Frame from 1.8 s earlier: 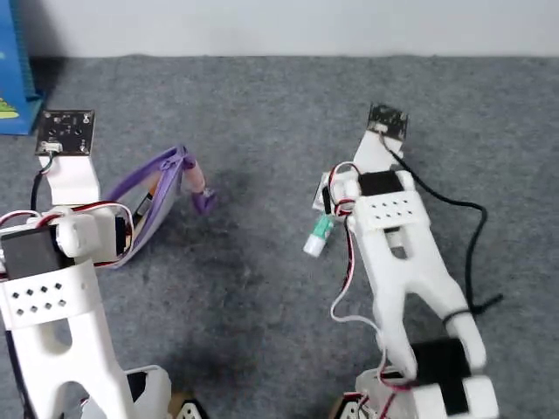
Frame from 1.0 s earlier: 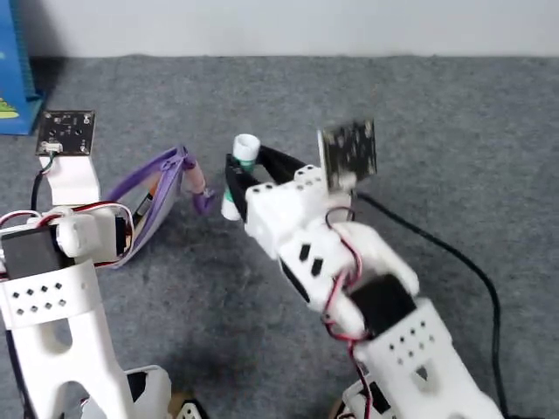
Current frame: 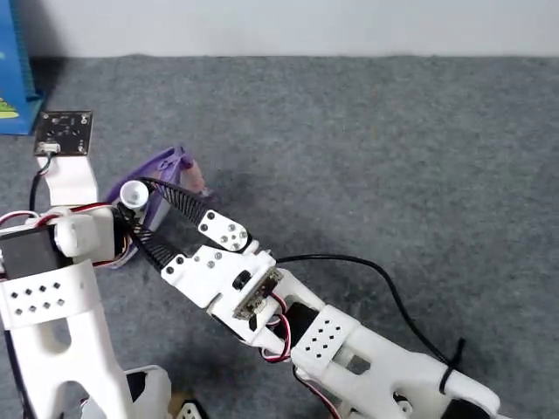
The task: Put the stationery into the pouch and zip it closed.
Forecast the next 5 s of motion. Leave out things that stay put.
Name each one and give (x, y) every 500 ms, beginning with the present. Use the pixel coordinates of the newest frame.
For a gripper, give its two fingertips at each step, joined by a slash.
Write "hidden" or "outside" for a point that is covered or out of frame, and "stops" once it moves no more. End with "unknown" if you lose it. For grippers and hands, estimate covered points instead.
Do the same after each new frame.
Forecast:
green and white glue stick: (136, 203) (124, 236) (125, 236) (127, 236) (128, 236) (128, 236) (129, 237) hidden hidden hidden hidden
purple mesh zipper pouch: (141, 208) (142, 208) (143, 207) (143, 207) (143, 206) (143, 208) (152, 214) (186, 211) (236, 202) (257, 188) (232, 166)
left gripper: (96, 216)/(103, 219) (98, 216)/(105, 219) (98, 216)/(105, 219) (98, 216)/(105, 219) (98, 216)/(105, 219) (99, 215)/(106, 218) (115, 207)/(122, 211) (159, 187)/(172, 196) (214, 164)/(240, 181) (243, 150)/(284, 180) (233, 150)/(290, 201)
right gripper: (118, 204)/(140, 179) (134, 213)/(166, 170) (151, 197)/(184, 164) (168, 181)/(202, 157) (181, 167)/(212, 153) (193, 175)/(211, 166) (220, 206)/(237, 195) (233, 231)/(251, 219) (238, 243)/(263, 236) (243, 248)/(273, 242) (250, 245)/(281, 235)

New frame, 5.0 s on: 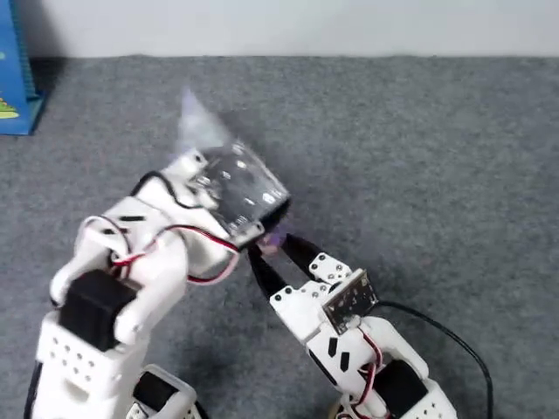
purple mesh zipper pouch: (232, 166) (216, 193) (201, 213) (191, 199) (181, 184) (168, 178) (151, 175) (151, 177) (153, 181) stops
left gripper: (233, 150)/(290, 201) (189, 179)/(239, 226) (156, 200)/(197, 241) (166, 189)/(197, 216) (177, 179)/(197, 190) (174, 176)/(186, 183) (165, 177)/(173, 181) (168, 178)/(176, 183) stops
right gripper: (250, 245)/(281, 235) (249, 237)/(272, 227) (250, 231)/(264, 221) (255, 237)/(267, 228) (260, 244)/(269, 235) (264, 250)/(277, 237) (259, 261)/(280, 241) (249, 265)/(273, 240) (221, 242)/(251, 215) (193, 218)/(229, 191) (191, 205)/(226, 181)

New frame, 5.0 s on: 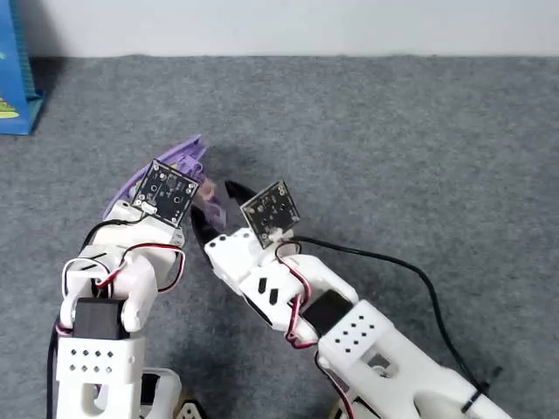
right gripper: (191, 205)/(226, 181) (188, 204)/(215, 178) (186, 201)/(205, 174) (196, 196)/(217, 175) (200, 199)/(224, 180) (205, 203)/(224, 189) (209, 209)/(233, 194) (206, 211)/(233, 192) (205, 216)/(231, 198) (198, 208)/(224, 187) (194, 207)/(213, 190)

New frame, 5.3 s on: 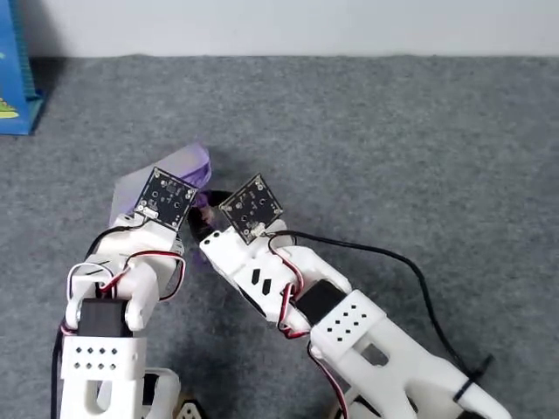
green and white glue stick: hidden hidden hidden hidden (183, 223) (186, 227) (193, 209) (237, 211) (280, 215) (297, 223) (313, 232)
purple mesh zipper pouch: (157, 189) (158, 190) (163, 197) (179, 215) (186, 224) (178, 228) (191, 207) (238, 212) (283, 220) (306, 230) (328, 241)
left gripper: (168, 189)/(176, 193) (169, 192)/(176, 196) (158, 199)/(177, 209) (125, 219)/(179, 245) (104, 238)/(171, 259) (119, 242)/(173, 269) (104, 205)/(157, 217) (159, 197)/(209, 215) (214, 194)/(261, 222) (237, 218)/(282, 259) (260, 242)/(303, 296)
right gripper: (191, 207)/(207, 191) (194, 207)/(212, 192) (208, 204)/(227, 192) (222, 213)/(242, 198) (234, 222)/(253, 204) (230, 232)/(248, 212) (244, 248)/(261, 231) (264, 276)/(282, 258) (285, 300)/(302, 282) (296, 298)/(315, 281) (308, 296)/(328, 279)

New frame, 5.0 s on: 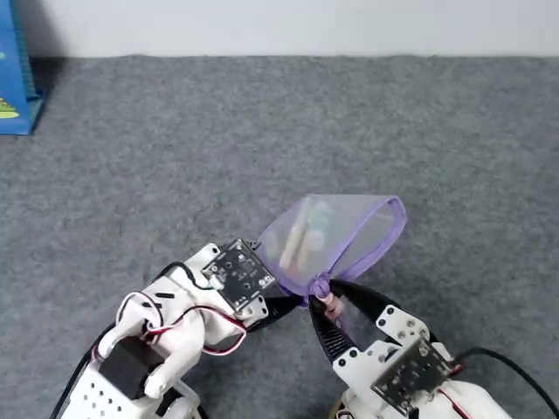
green and white glue stick: (314, 232) (315, 237) (315, 237) (315, 236) (314, 242) (311, 249) hidden hidden hidden hidden hidden
purple mesh zipper pouch: (329, 242) (327, 247) (327, 247) (327, 244) (323, 249) (316, 256) (310, 248) (308, 244) (308, 243) (307, 241) (307, 237)
left gripper: (261, 244)/(305, 299) (258, 271)/(299, 336) (282, 260)/(314, 308) (302, 263)/(313, 290) (302, 274)/(307, 288) (288, 282)/(297, 292) (276, 273)/(288, 283) (271, 268)/(284, 279) stops
right gripper: (309, 296)/(329, 279) (309, 296)/(329, 279) (309, 295)/(329, 279) (309, 295)/(330, 279) (332, 267)/(350, 256) (371, 222)/(381, 219) (353, 260)/(371, 251) (320, 285)/(339, 271) (310, 288)/(333, 270) (295, 274)/(314, 259) (325, 244)/(341, 235)

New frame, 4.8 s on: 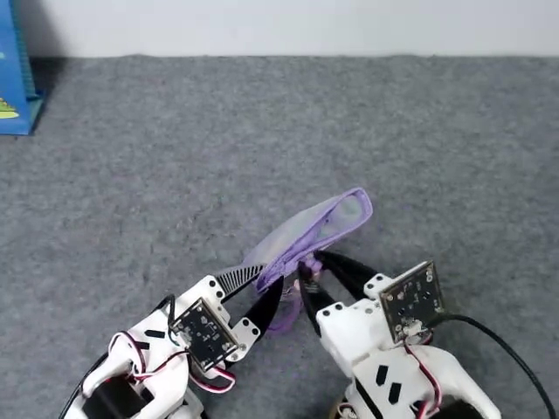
left gripper: (266, 264)/(283, 274) (278, 270)/(286, 278) stops
right gripper: (300, 262)/(314, 251) (362, 217)/(381, 209) (360, 225)/(383, 217) (357, 232)/(385, 224) (354, 240)/(385, 231) (349, 250)/(379, 239) (344, 259)/(374, 247) (337, 266)/(366, 251) (326, 258)/(350, 242) (333, 241)/(355, 224) (355, 223)/(377, 205)

